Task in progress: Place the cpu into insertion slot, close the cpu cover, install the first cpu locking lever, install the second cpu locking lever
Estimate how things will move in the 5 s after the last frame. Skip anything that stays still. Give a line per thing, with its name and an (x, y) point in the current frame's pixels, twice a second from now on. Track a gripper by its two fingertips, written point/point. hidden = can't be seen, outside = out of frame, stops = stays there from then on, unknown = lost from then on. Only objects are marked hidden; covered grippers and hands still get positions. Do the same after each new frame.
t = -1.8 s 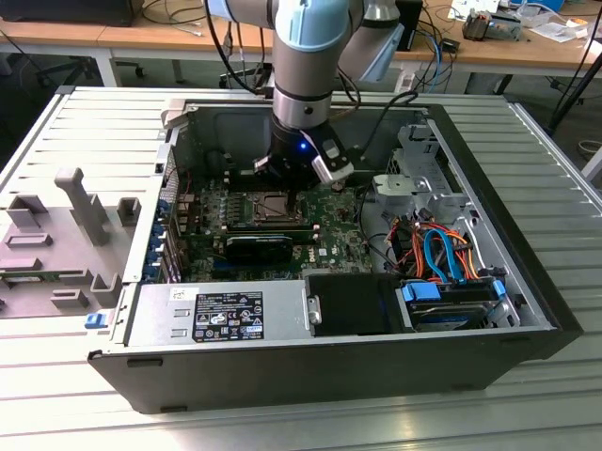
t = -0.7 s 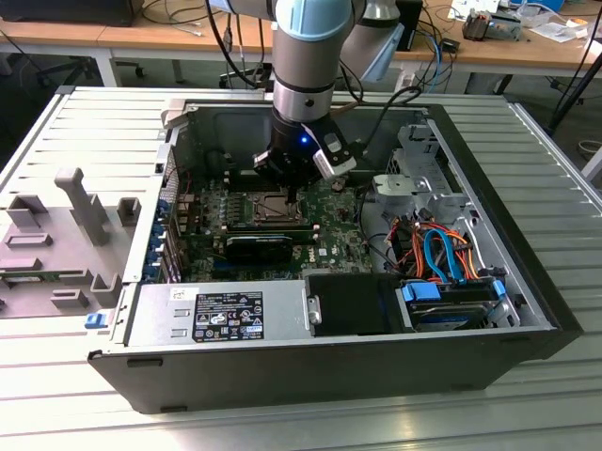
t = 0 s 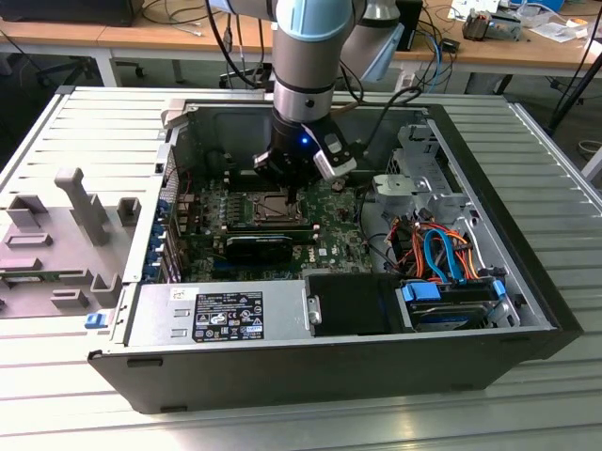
gripper: (291, 201)/(290, 201) (292, 203)/(291, 203) (294, 207)/(294, 207) (296, 211)/(296, 211) (302, 213)/(301, 213) (302, 220)/(302, 220) (302, 223)/(302, 223) (302, 224)/(302, 224) (300, 223)/(299, 223) (293, 223)/(292, 223) (289, 224)/(289, 224)

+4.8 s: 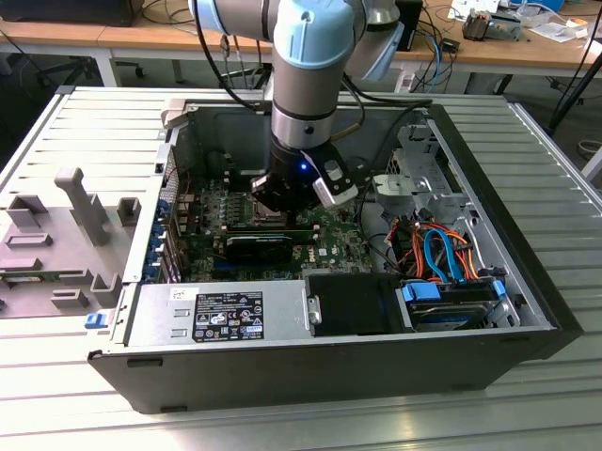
gripper: (290, 224)/(290, 224) (285, 224)/(285, 224) (278, 224)/(278, 224) (272, 224)/(271, 224) (261, 225)/(261, 225) (252, 225)/(252, 225) stops

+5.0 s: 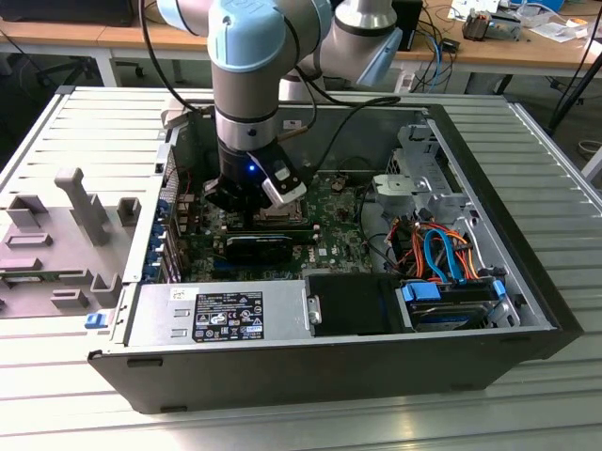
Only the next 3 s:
metal cpu locking lever: (254, 212) (259, 213) (264, 214) (267, 215) stops
gripper: (249, 224)/(248, 224) (254, 223)/(253, 223) (269, 223)/(269, 223) (278, 222)/(278, 222) (279, 214)/(279, 214) (279, 208)/(279, 208) (279, 207)/(279, 207)

